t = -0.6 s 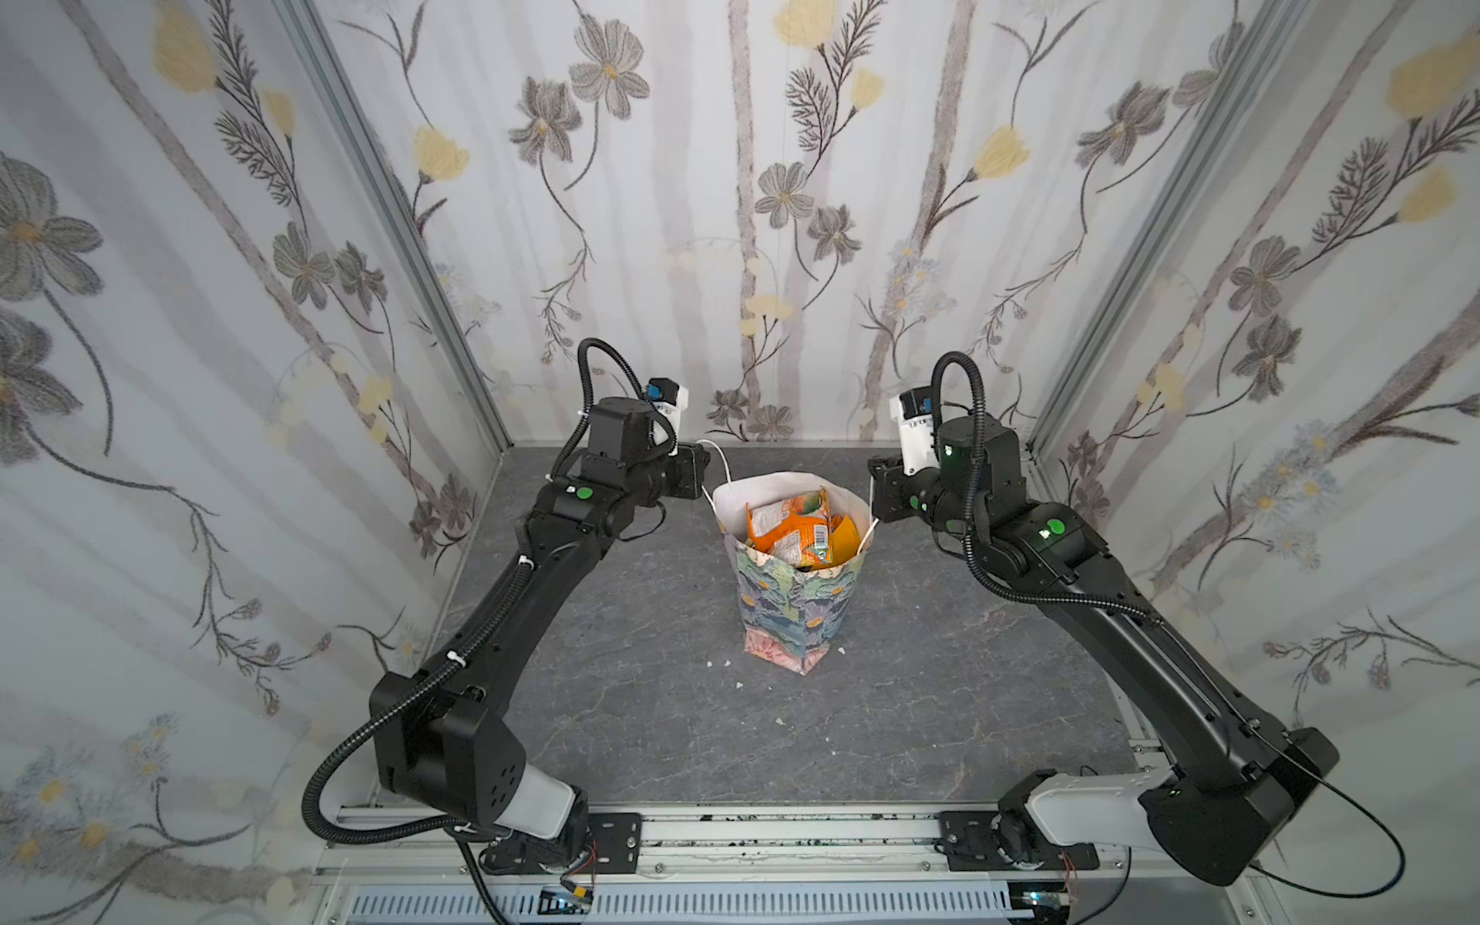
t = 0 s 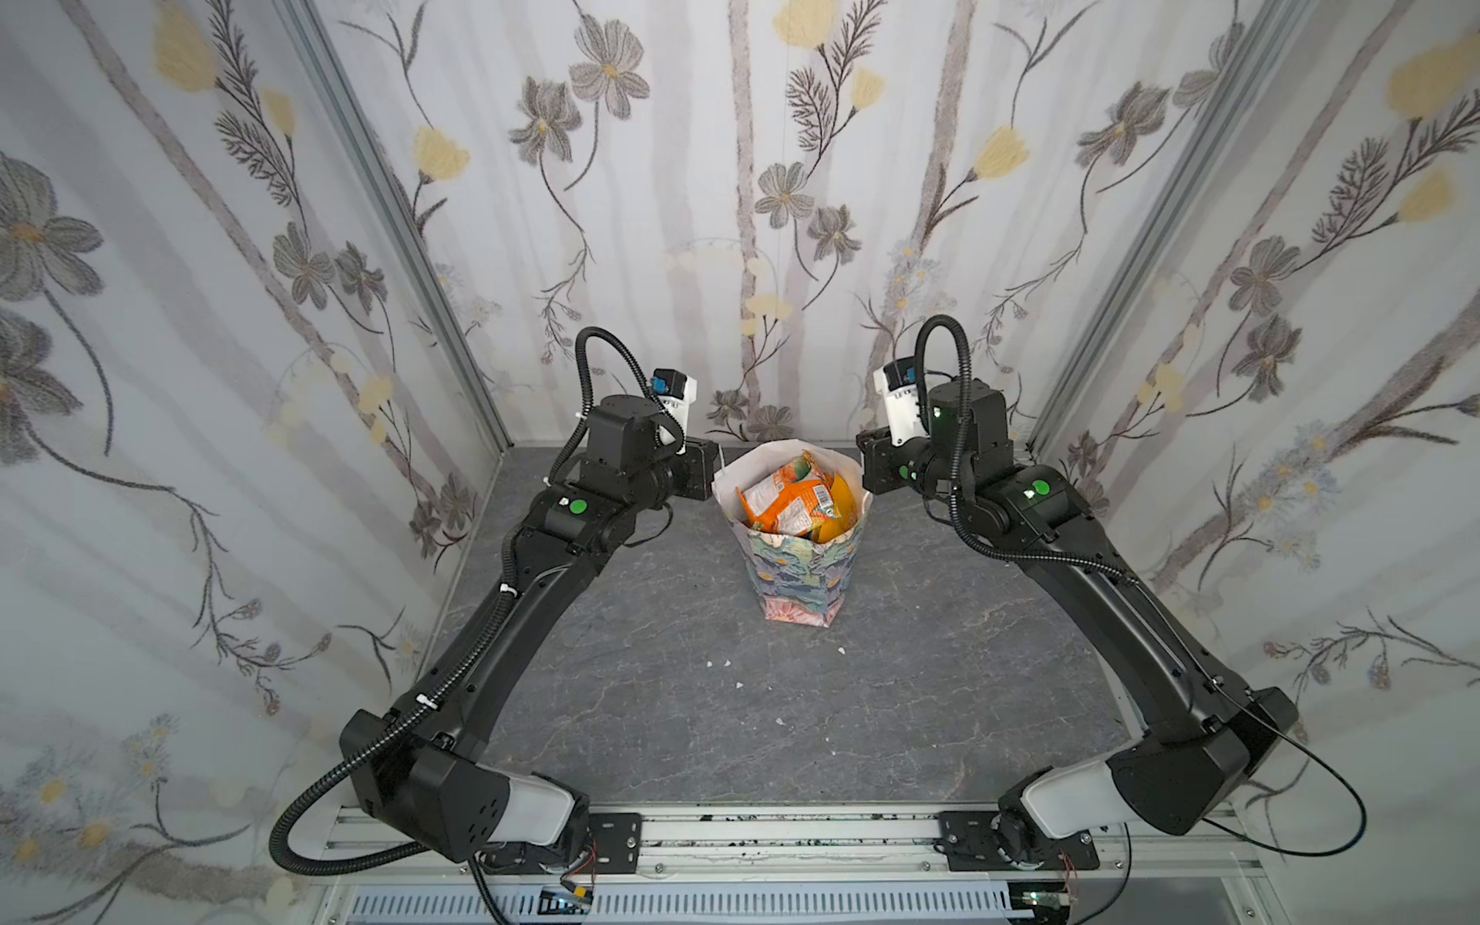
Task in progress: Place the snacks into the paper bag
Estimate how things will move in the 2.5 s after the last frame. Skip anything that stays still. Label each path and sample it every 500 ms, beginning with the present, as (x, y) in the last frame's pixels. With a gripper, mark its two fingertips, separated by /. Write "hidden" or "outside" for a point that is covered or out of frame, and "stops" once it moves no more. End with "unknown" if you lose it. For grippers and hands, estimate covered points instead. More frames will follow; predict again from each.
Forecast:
robot's left gripper: (715, 446)/(715, 446) (705, 437)/(707, 437) (619, 424)/(685, 421) (504, 525)/(565, 496) (505, 574)/(560, 549) (544, 574)/(598, 560)
robot's right gripper: (857, 439)/(857, 439) (863, 442)/(864, 442) (864, 431)/(896, 424) (964, 463)/(1012, 470) (999, 589)/(1056, 615) (961, 573)/(1018, 582)

